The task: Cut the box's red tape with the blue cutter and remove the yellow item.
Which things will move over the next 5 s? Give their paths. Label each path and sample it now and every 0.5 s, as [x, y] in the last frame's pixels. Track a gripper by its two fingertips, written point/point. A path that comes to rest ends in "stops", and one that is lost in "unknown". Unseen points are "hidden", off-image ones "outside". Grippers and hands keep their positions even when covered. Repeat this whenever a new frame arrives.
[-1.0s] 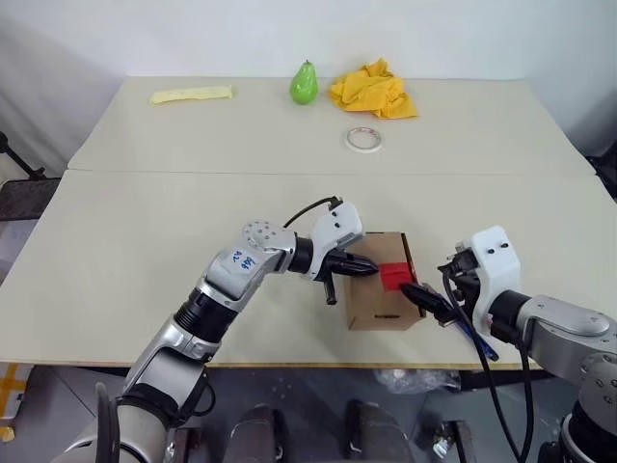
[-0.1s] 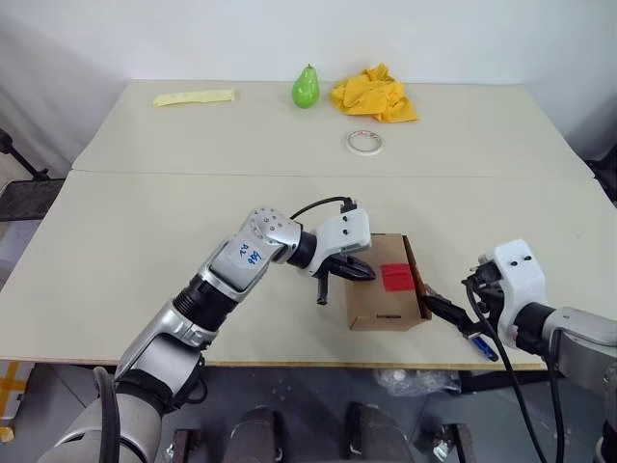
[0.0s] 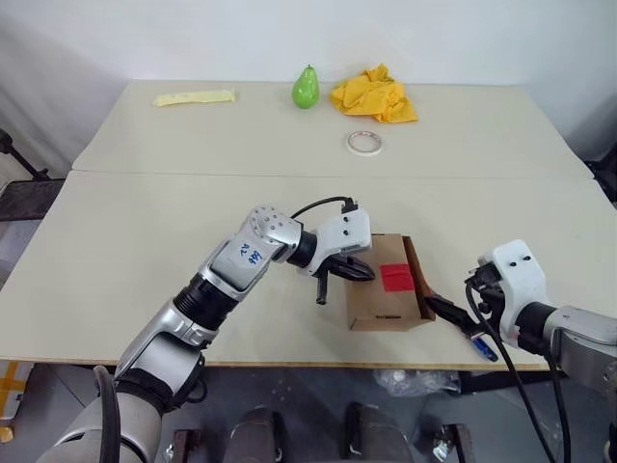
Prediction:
cardboard box with red tape: [387, 283] [387, 284] [387, 284] [383, 282] [384, 282] [396, 274] [398, 256] [393, 246] [389, 243] [387, 242] [403, 252]
left gripper: [374, 278]/[374, 273] [367, 276]/[367, 271] [365, 274]/[364, 269] [360, 274]/[360, 269] [359, 275]/[359, 270] [365, 274]/[365, 270] [363, 265]/[362, 261] [360, 239]/[359, 235] [386, 223]/[385, 219] [387, 235]/[387, 231] [362, 237]/[361, 232]
right gripper: [424, 299]/[428, 296] [432, 324]/[438, 321] [413, 293]/[444, 282] [406, 285]/[417, 278] [410, 282]/[415, 279] [426, 265]/[431, 262] [425, 234]/[428, 231] [410, 225]/[413, 222] [399, 222]/[402, 218] [397, 220]/[400, 216] [435, 242]/[437, 238]

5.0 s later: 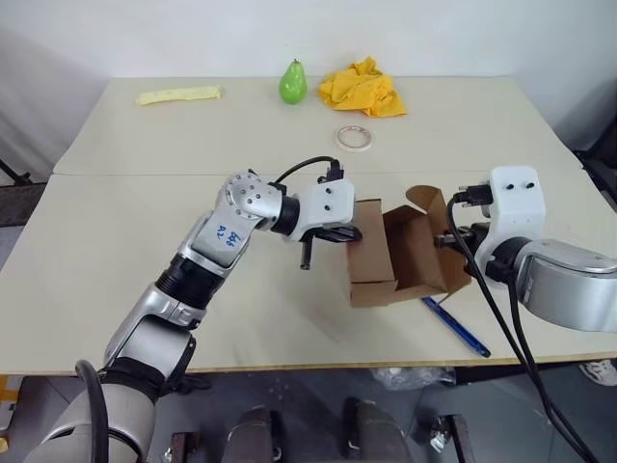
cardboard box with red tape: [403, 252] [388, 258] [388, 260] [392, 261] [396, 262] [396, 262] [395, 261] [392, 260] [386, 260] [381, 259] [379, 266]
yellow plush toy: hidden [346, 259] [346, 262] [346, 265] [348, 267] [348, 268] [346, 266] [333, 242] [305, 190] [277, 139] [203, 211]
left gripper: [362, 237]/[361, 232] [326, 255]/[326, 250] [308, 249]/[308, 244] [295, 236]/[294, 231] [296, 206]/[292, 192] [337, 255]/[339, 231] [356, 274]/[358, 256] [345, 246]/[345, 235] [313, 186]/[312, 177] [281, 126]/[279, 119] [201, 197]/[199, 191]
right gripper: [435, 242]/[437, 238] [440, 253]/[442, 249] [441, 251]/[456, 241] [443, 247]/[472, 228] [446, 237]/[486, 208] [442, 272]/[479, 237] [442, 288]/[479, 253] [443, 283]/[480, 247] [442, 266]/[476, 225] [441, 248]/[472, 204] [421, 235]/[441, 190]

